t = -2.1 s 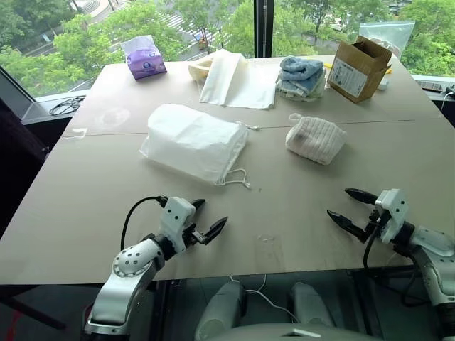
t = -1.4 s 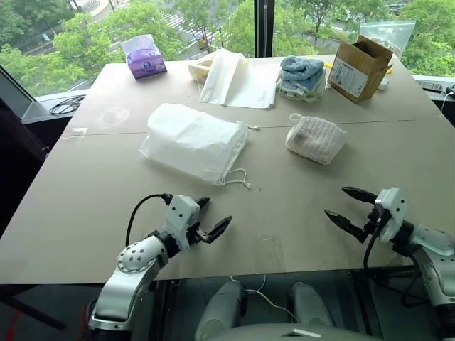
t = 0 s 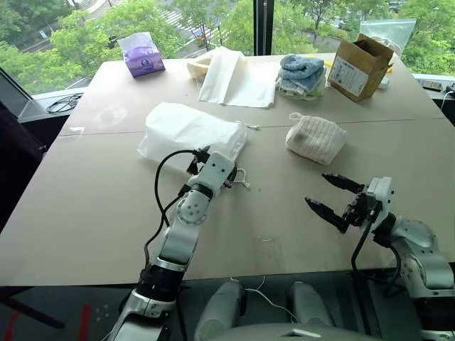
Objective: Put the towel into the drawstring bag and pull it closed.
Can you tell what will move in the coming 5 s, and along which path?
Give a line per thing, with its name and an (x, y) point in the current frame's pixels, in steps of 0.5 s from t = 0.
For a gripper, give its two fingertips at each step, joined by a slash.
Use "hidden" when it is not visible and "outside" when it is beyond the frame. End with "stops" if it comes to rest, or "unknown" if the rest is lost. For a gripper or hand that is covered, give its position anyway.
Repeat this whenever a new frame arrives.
white drawstring bag: (195, 143) (190, 139) (185, 133) (189, 125) (200, 120) (207, 118) (213, 118) (217, 120) (218, 120) (221, 120) (230, 119)
cream ribbed towel: (316, 139) (316, 139) (316, 139) (316, 139) (315, 138) (313, 137) (307, 136) (298, 139) (295, 140) (291, 144) (281, 149)
left gripper: (209, 146)/(236, 166) (198, 143)/(223, 163) (183, 146)/(206, 161) (188, 145)/(194, 148) (194, 127)/(197, 128) (196, 117)/(200, 118) (201, 116)/(204, 118) (205, 117)/(208, 118) (207, 117)/(210, 118) (213, 117)/(216, 119) (226, 117)/(229, 119)
right gripper: (305, 198)/(321, 174) (307, 197)/(323, 173) (309, 197)/(325, 172) (311, 190)/(329, 165) (314, 158)/(338, 137) (313, 140)/(329, 130) (307, 140)/(311, 136) (295, 147)/(299, 143) (293, 147)/(298, 144) (292, 150)/(295, 147) (285, 156)/(288, 154)

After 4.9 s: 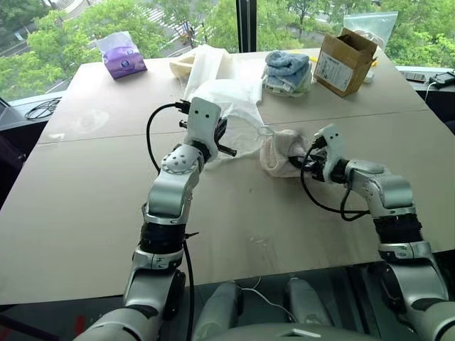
white drawstring bag: (227, 119) (245, 119) (248, 117) (232, 102) (229, 118) (226, 136) (243, 119) (256, 122) (254, 127) (253, 130) (257, 131)
cream ribbed towel: (285, 153) (264, 135) (266, 159) (257, 141) (264, 121) (252, 140) (260, 121) (257, 124) (261, 133) (264, 139) (265, 140)
left gripper: (225, 118)/(227, 119) (233, 115)/(236, 117) (239, 114)/(241, 116) (245, 121)/(247, 123) (250, 129)/(253, 131) (259, 129)/(261, 131) (276, 149)/(279, 151) (268, 148)/(270, 151) (263, 129)/(265, 132) (260, 118)/(262, 120) (257, 117)/(260, 119)
right gripper: (289, 158)/(291, 156) (271, 146)/(274, 143) (270, 164)/(273, 162) (259, 148)/(262, 146) (267, 126)/(270, 124) (260, 147)/(263, 144) (268, 135)/(271, 132) (269, 141)/(278, 130) (273, 142)/(290, 129) (291, 141)/(314, 127) (284, 150)/(309, 134)

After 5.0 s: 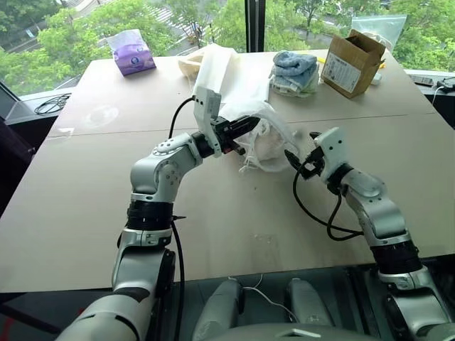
white drawstring bag: (257, 131) (257, 124) (252, 131) (248, 131) (247, 131) (249, 132) (259, 129) stops
cream ribbed towel: (265, 140) (266, 136) (257, 142) (251, 141) (250, 141) (251, 141) (259, 139) stops
left gripper: (257, 117)/(260, 119) (255, 119)/(257, 121) (248, 124)/(250, 126) (239, 129)/(242, 131) (240, 134)/(242, 136) (239, 135)/(242, 137) (242, 136)/(244, 138) (242, 136)/(244, 138) (241, 138)/(244, 140) stops
right gripper: (284, 150)/(309, 134) (302, 124)/(337, 109) (291, 143)/(321, 130) (285, 139)/(309, 136) (271, 129)/(274, 126) (281, 134)/(284, 131) (293, 127)/(297, 123) (288, 128)/(291, 125) (292, 131)/(294, 128) (299, 131)/(306, 125) (294, 138)/(308, 128)

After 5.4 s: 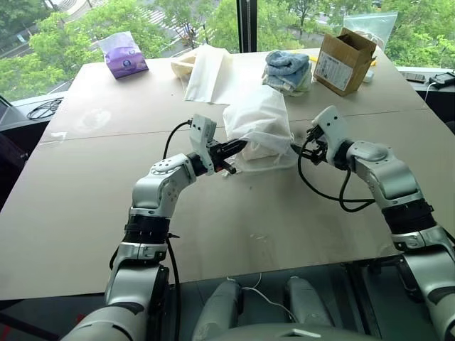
white drawstring bag: (259, 130) (259, 130) (260, 130) (262, 130) (263, 130) (264, 130) (263, 130) (263, 132) (267, 133) stops
cream ribbed towel: (259, 139) (259, 139) (260, 139) (262, 139) (263, 139) (264, 139) (263, 139) (263, 139) (267, 139) stops
left gripper: (245, 140)/(247, 142) (248, 140)/(250, 142) (249, 139)/(252, 142) (249, 140)/(252, 141) (249, 140)/(252, 141) (250, 139)/(252, 141) (249, 139)/(251, 141) (249, 132)/(259, 138) (245, 143)/(255, 152) (239, 159)/(247, 170) (233, 162)/(237, 167)
right gripper: (290, 144)/(310, 130) (293, 141)/(300, 136) (303, 131)/(307, 128) (321, 155)/(324, 151) (319, 158)/(330, 149) (311, 155)/(333, 139) (309, 146)/(315, 140) (322, 132)/(326, 129) (327, 129)/(330, 125) stops

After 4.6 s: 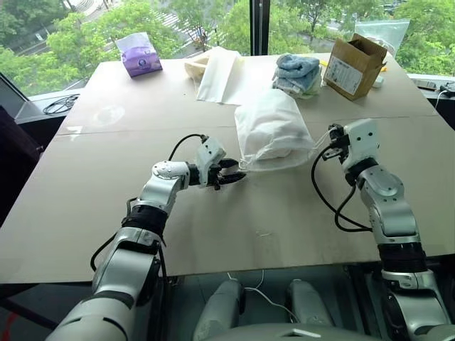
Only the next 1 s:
white drawstring bag: (273, 133) (269, 133) (274, 118)
left gripper: (238, 163)/(246, 174) (232, 161)/(235, 165) (169, 126)/(171, 128)
right gripper: (328, 128)/(332, 124) (329, 128)/(333, 125) (387, 132)/(391, 130)

